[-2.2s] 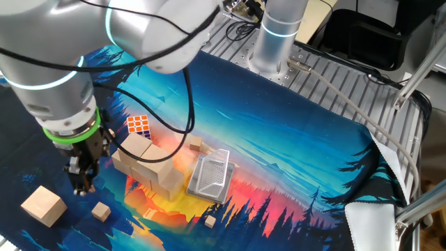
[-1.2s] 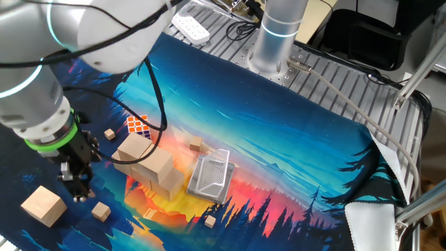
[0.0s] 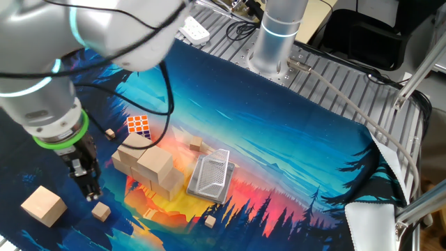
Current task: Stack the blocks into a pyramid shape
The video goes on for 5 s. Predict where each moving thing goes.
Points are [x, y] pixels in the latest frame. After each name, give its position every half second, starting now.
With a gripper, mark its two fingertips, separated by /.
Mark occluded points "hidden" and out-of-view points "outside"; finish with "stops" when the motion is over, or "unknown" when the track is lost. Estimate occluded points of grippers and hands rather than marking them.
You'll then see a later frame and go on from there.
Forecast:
gripper: [101, 194]/[94, 157] [102, 194]/[89, 158] [94, 198]/[79, 161] [88, 200]/[71, 164] [75, 207]/[58, 171] [78, 205]/[58, 171] [78, 206]/[58, 172] [78, 205]/[58, 172] [79, 205]/[59, 171] [75, 207]/[57, 173] [79, 204]/[59, 171]

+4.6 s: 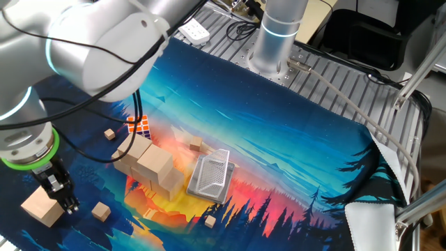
gripper: [75, 207]/[57, 173] [79, 204]/[59, 171] [78, 205]/[57, 173] [79, 203]/[57, 172] [77, 204]/[55, 173] [78, 201]/[54, 171] [76, 200]/[53, 171] [76, 199]/[52, 170] [76, 198]/[52, 170] stops

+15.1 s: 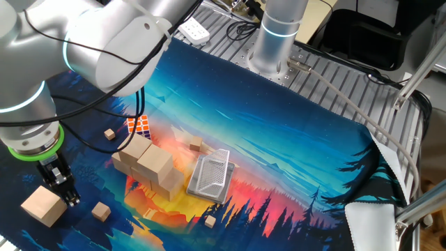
gripper: [76, 202]/[56, 171] [76, 204]/[57, 171] [76, 203]/[57, 171] [77, 204]/[57, 171] [77, 203]/[57, 170] [76, 202]/[56, 170] [73, 198]/[53, 166] stops

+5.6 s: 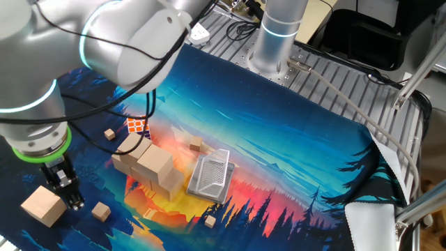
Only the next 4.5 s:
gripper: [77, 205]/[58, 171] [78, 206]/[56, 173] [77, 200]/[55, 168] [69, 192]/[47, 160] [64, 189]/[43, 158] [67, 188]/[46, 156] [66, 191]/[46, 159] [70, 196]/[51, 162] [75, 201]/[55, 167] [75, 201]/[53, 168]

